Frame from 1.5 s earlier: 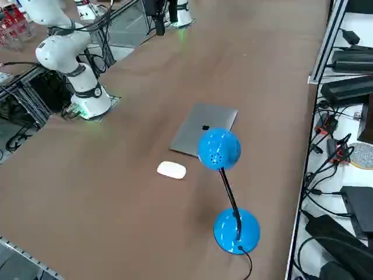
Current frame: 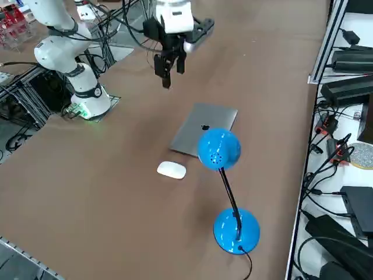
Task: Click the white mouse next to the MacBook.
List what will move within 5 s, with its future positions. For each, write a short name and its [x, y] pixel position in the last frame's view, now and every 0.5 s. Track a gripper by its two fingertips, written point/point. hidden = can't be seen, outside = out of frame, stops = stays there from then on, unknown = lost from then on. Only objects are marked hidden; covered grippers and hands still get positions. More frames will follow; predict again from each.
gripper: [166, 87]/[180, 73] [167, 112]/[177, 101] [164, 129]/[168, 123] [163, 138]/[164, 136] [166, 144]/[166, 144] [166, 151]/[167, 151] [165, 158]/[166, 158] [164, 160]/[164, 160] stops

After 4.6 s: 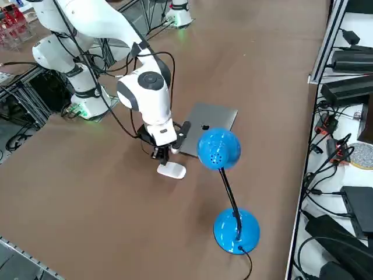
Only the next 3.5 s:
gripper: [165, 162]/[165, 161] [165, 161]/[165, 161] [167, 152]/[167, 152] [169, 125]/[170, 123] [172, 94]/[180, 84] [175, 65]/[187, 51] [168, 47]/[180, 33] [167, 36]/[178, 23]

